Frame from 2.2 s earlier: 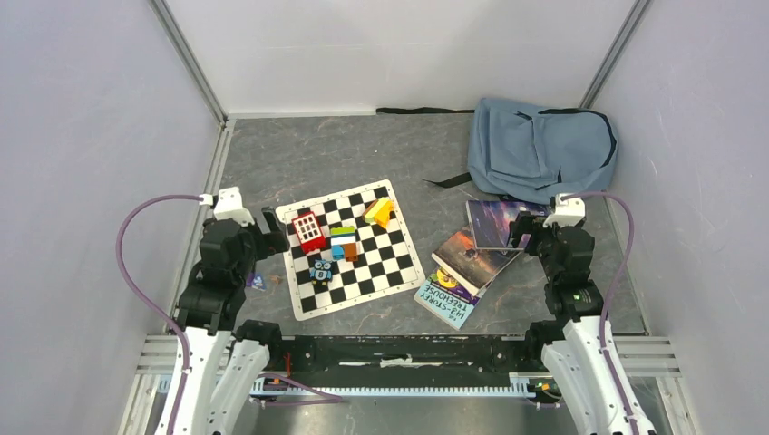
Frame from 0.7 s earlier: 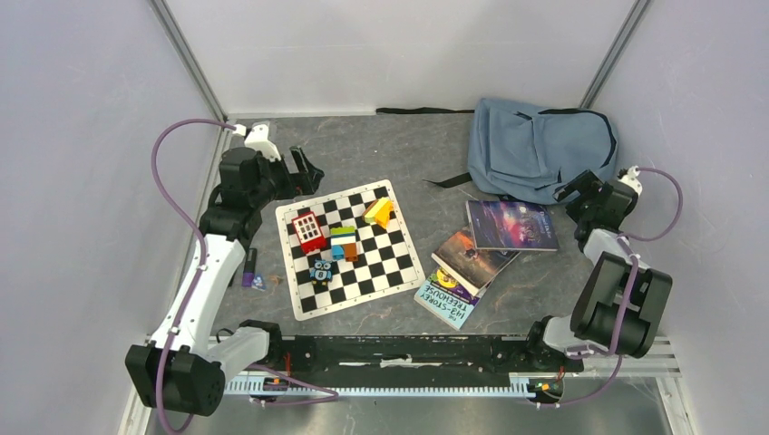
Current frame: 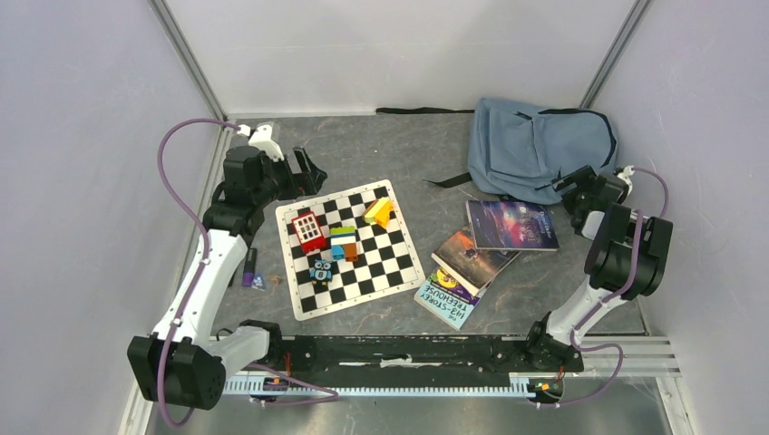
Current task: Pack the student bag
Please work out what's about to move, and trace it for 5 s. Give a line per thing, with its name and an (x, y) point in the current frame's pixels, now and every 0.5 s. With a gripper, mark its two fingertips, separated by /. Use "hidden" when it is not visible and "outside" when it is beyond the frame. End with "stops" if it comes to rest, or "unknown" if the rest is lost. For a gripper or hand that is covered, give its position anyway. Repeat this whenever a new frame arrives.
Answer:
blue backpack: (540, 150) (536, 138) (532, 126) (496, 168) (472, 191) (475, 204) (487, 214) (490, 213) (485, 204) (452, 204) (405, 214)
robot's left gripper: (295, 178)/(325, 174) (298, 179)/(327, 175) (317, 176)/(343, 180) (390, 197)/(405, 224) (449, 165)/(465, 191) (465, 173)/(484, 185) (451, 233)/(471, 257) (469, 249)/(474, 256) (460, 218)/(460, 218) (413, 202)/(413, 202) (342, 210)/(366, 239)
robot's right gripper: (555, 181)/(569, 203) (564, 164)/(564, 164) (536, 102)/(536, 102) (493, 145)/(493, 145) (479, 173)/(479, 173) (485, 188)/(485, 188) (513, 207)/(513, 207) (523, 213)/(523, 213) (517, 204)/(517, 204) (467, 210)/(467, 210) (455, 241)/(478, 231)

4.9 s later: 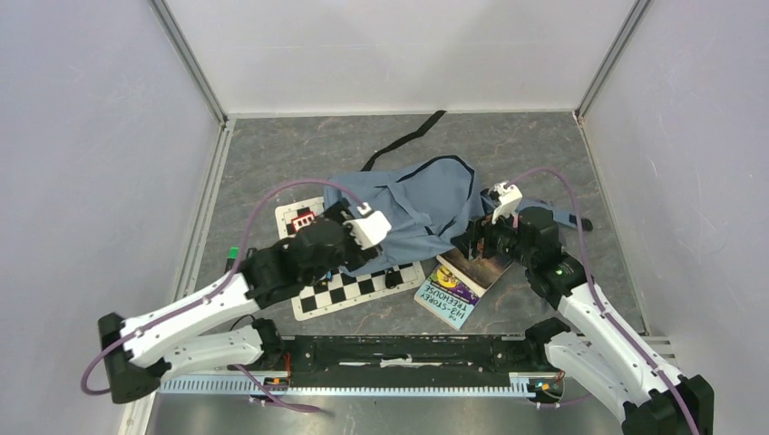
blue backpack: (405, 214) (401, 217) (404, 221) (402, 221) (402, 221) (402, 221) (402, 222) (399, 225) (396, 228) (394, 234) (393, 237)
robot's left gripper: (348, 212)/(368, 240) (384, 215)/(406, 246) (384, 209)/(414, 221) (393, 218)/(421, 221) (407, 230)/(418, 230) (412, 231)/(412, 231) (411, 231)/(411, 231) (404, 217)/(404, 217) (404, 218)/(404, 218) (404, 229)/(404, 229) (401, 208)/(420, 238)
robot's right gripper: (452, 238)/(474, 229) (461, 232)/(487, 219) (444, 236)/(461, 230) (439, 238)/(456, 236) (442, 244)/(458, 245) (443, 240)/(452, 241) (448, 238)/(448, 238) (478, 223)/(478, 223) (482, 220)/(482, 220) (494, 199)/(494, 199) (478, 199)/(478, 199)

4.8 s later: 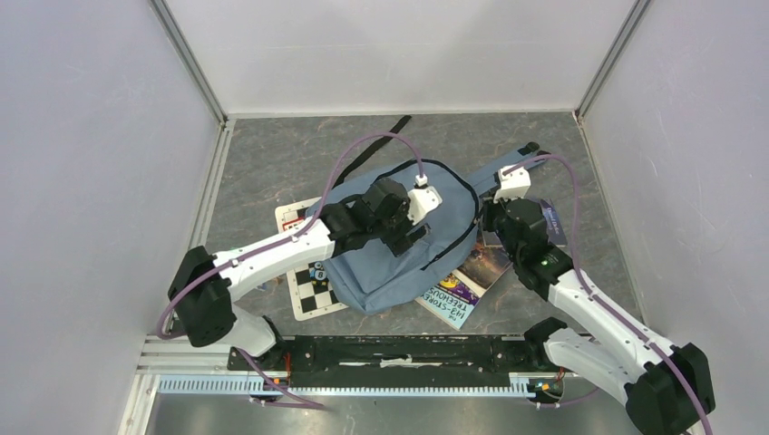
blue backpack: (393, 237) (393, 237) (392, 236) (392, 236) (390, 237) (387, 240) (383, 243) (385, 241) (390, 229) (401, 203) (398, 210)
robot's left gripper: (397, 216)/(413, 241) (440, 209)/(460, 240) (455, 215)/(479, 241) (472, 234)/(472, 234) (466, 249)/(466, 249) (453, 263)/(453, 263) (449, 231)/(472, 262) (451, 223)/(477, 240) (460, 205)/(460, 205) (452, 148)/(452, 148) (441, 168)/(441, 168)
robot's right gripper: (485, 199)/(485, 199) (471, 202)/(471, 202) (483, 198)/(483, 198) (494, 199)/(494, 199) (487, 205)/(487, 205) (485, 199)/(485, 199) (476, 191)/(476, 191) (481, 187)/(481, 187) (488, 171)/(488, 171) (488, 160)/(488, 160) (484, 172)/(484, 172)

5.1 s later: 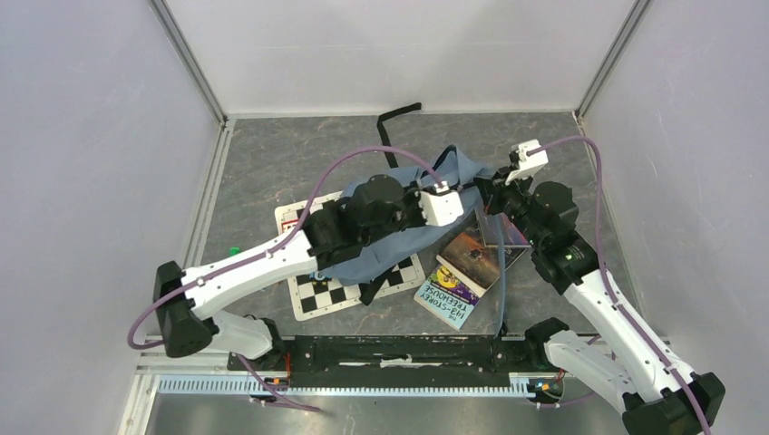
blue backpack: (395, 216) (393, 233) (397, 242) stops
blue owl toy: (321, 272) hidden hidden hidden hidden hidden (303, 268) stops
robot's left gripper: (429, 192)/(429, 192) (411, 225)/(411, 225) (410, 239)/(424, 264) (430, 250)/(451, 276) (434, 233)/(455, 252) (446, 253)/(458, 266) (448, 274)/(455, 281) (449, 280)/(449, 280) (449, 294)/(449, 294) stops
robot's right gripper: (479, 176)/(479, 176) (485, 186)/(485, 186) (478, 200)/(502, 196) (475, 231)/(503, 230) (472, 235)/(501, 232) (468, 228)/(495, 218) (454, 242)/(474, 229) (450, 237)/(465, 226) (457, 269)/(470, 258) (457, 281)/(466, 273) (472, 254)/(472, 254)

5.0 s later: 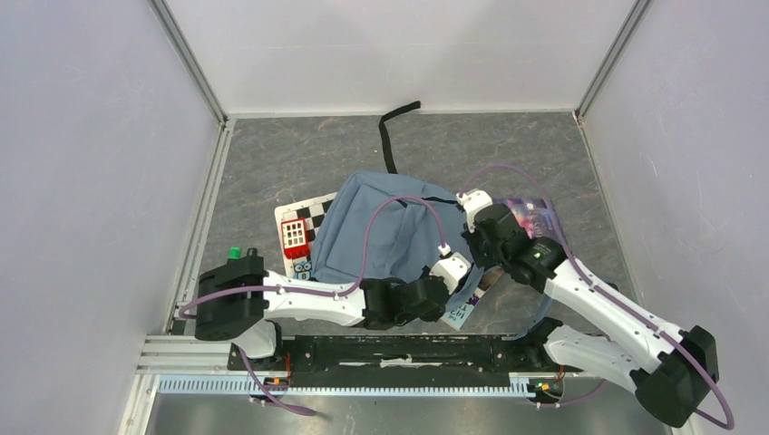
robot's left gripper: (446, 293)/(447, 294) (447, 295)/(447, 295) (444, 297)/(444, 297) (437, 264)/(465, 282) (457, 236)/(485, 244) (471, 247)/(471, 247) (472, 254)/(472, 254) (473, 256)/(473, 256) (449, 242)/(479, 264) (419, 243)/(451, 257) (422, 249)/(453, 262)
robot's right gripper: (474, 248)/(474, 248) (484, 215)/(484, 215) (468, 192)/(468, 192) (454, 186)/(454, 186) (456, 186)/(456, 186) (451, 184)/(451, 184) (423, 187)/(423, 187) (407, 190)/(407, 190) (427, 161)/(452, 147) (467, 214)/(496, 209) (467, 240)/(490, 236)

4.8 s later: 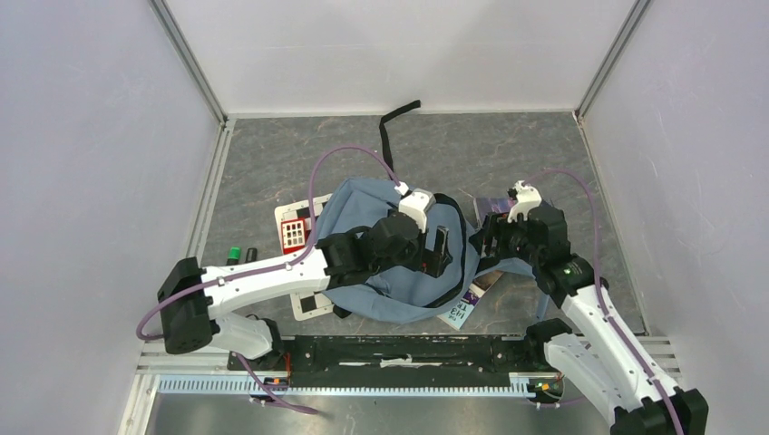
blue backpack: (390, 250) (390, 250) (390, 250) (390, 250) (390, 250) (390, 251) (390, 251) (381, 234) (367, 202) (362, 219) (361, 226)
red window block: (296, 239) (296, 239) (296, 239) (296, 239) (296, 239) hidden hidden (292, 239) (288, 240) (278, 246) (276, 246)
blue owl toy: hidden hidden hidden hidden hidden hidden (297, 274) (295, 275) (295, 278) (288, 285) (284, 287)
robot's left gripper: (419, 245)/(450, 258) (427, 250)/(457, 263) (434, 249)/(464, 261) (440, 247)/(465, 256) (448, 251)/(454, 253) (421, 228)/(421, 228) (410, 222)/(410, 222) (377, 189)/(377, 189) (349, 180)/(349, 180) (342, 186)/(342, 186) (339, 188)/(339, 188)
robot's right gripper: (469, 238)/(493, 235) (466, 250)/(485, 246) (466, 262)/(483, 258) (467, 265)/(481, 262) (468, 265)/(481, 262) (461, 258)/(482, 254) (454, 261)/(477, 260) (457, 209)/(457, 209) (422, 148)/(422, 148) (413, 139)/(442, 127) (489, 187)/(523, 188)

